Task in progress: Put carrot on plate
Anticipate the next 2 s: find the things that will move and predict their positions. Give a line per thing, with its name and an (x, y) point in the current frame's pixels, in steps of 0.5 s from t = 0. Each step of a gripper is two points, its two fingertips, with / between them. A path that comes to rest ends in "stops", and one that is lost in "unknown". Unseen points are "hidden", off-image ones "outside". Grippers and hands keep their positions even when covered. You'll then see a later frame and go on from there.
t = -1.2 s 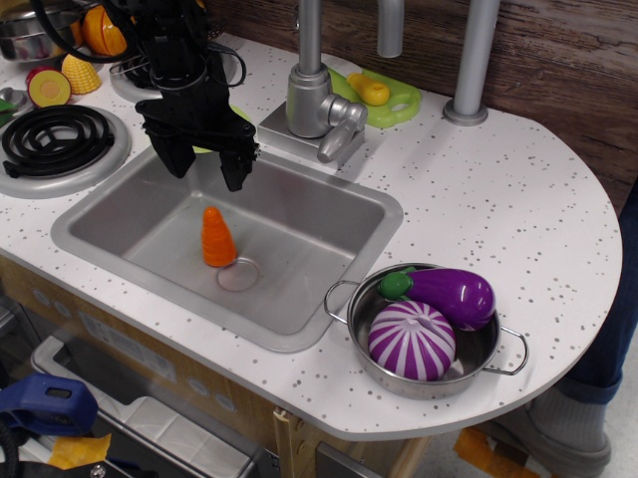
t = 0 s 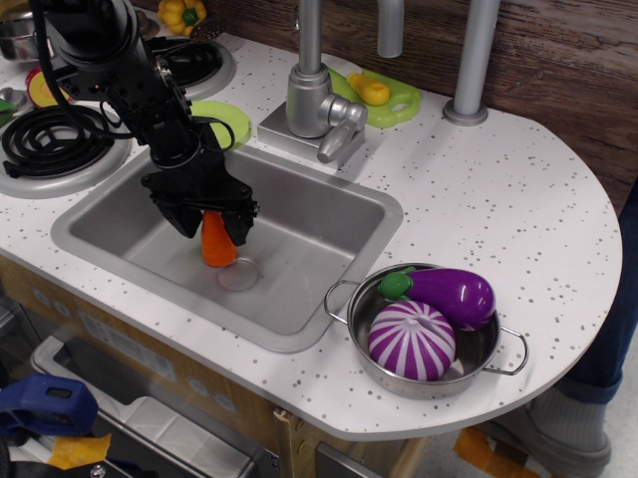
orange toy carrot: (217, 240) (206, 204) (186, 135) (180, 102) (182, 101)
black robot gripper: (189, 237)/(239, 244) (182, 199)/(213, 205) (163, 123)/(188, 131) (158, 91)/(179, 100) (159, 92)/(178, 101)

